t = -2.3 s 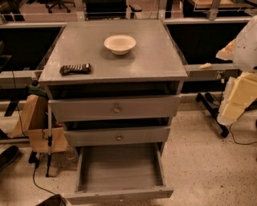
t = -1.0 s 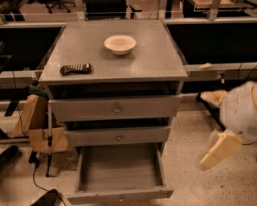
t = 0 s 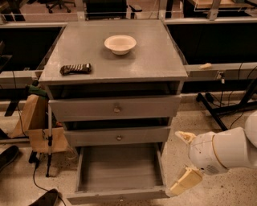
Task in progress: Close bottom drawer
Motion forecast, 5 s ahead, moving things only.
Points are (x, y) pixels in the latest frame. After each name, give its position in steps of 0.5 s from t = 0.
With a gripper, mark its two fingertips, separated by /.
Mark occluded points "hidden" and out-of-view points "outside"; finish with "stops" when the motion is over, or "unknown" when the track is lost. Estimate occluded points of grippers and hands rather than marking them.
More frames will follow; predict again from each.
robot gripper: (176, 133)/(168, 194) (171, 143)/(166, 201) (169, 155)/(167, 204) (168, 167)/(168, 204) (166, 174)/(167, 204) (165, 181)/(165, 204) (155, 194)/(156, 204) (145, 200)/(145, 204) (138, 200)/(139, 203) (137, 198)/(137, 201) (136, 198)/(137, 200)

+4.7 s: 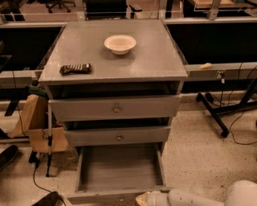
grey wooden drawer: (120, 174) (120, 174) (120, 172) (120, 171) (120, 171) (120, 170) (120, 170) (120, 168) stops
robot gripper: (136, 198)/(137, 200) (136, 198)/(137, 200) (138, 195)/(135, 203) (139, 192)/(134, 204) (139, 192)/(133, 203) (138, 191)/(132, 201) (131, 191)/(132, 194) (130, 189)/(130, 191) (129, 188)/(130, 190) (129, 187)/(128, 191) (132, 184)/(128, 194)

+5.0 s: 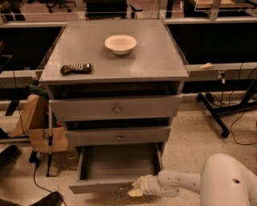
grey wooden drawer: (120, 167) (120, 164) (120, 161) (120, 161) (120, 161) (119, 161) (119, 161) (120, 160) (120, 159) stops
robot gripper: (132, 184)/(128, 194) (135, 180)/(129, 196) (138, 176)/(129, 198) (136, 176)/(132, 185) (130, 178)/(131, 180) (129, 178)/(130, 180) (128, 178)/(128, 180) (132, 176)/(128, 186) (134, 174)/(127, 194) (135, 173)/(128, 194) (133, 174)/(128, 188)

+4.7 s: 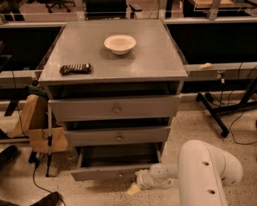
robot gripper: (135, 173)/(128, 194) (132, 174)/(128, 185) (128, 176)/(128, 177) (128, 176)/(128, 178) (128, 175)/(128, 176) (128, 173)/(128, 175) (128, 173)/(128, 175) (128, 173)/(128, 175) (129, 171)/(126, 181) (131, 169)/(125, 188) (131, 169)/(125, 187)

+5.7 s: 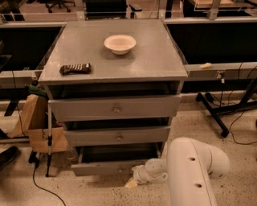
robot gripper: (132, 169)/(126, 187) (134, 170)/(131, 180) (137, 171)/(137, 173) (142, 179)/(142, 181) (145, 181)/(145, 183) (144, 177)/(144, 179) (141, 172)/(141, 174) (137, 167)/(136, 169) (135, 164)/(132, 171) (142, 154)/(132, 178) (142, 151)/(131, 179)

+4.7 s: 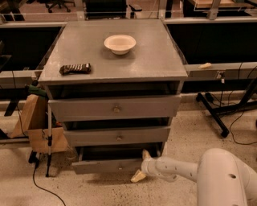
robot gripper: (144, 150)/(132, 181) (142, 150)/(131, 179) (142, 152)/(133, 173) (142, 157)/(136, 168) (143, 166)/(143, 168) (145, 168)/(144, 170) (143, 169)/(143, 171) (139, 168)/(139, 170) (138, 167)/(138, 169) (136, 168)/(136, 169) (134, 168)/(134, 170)

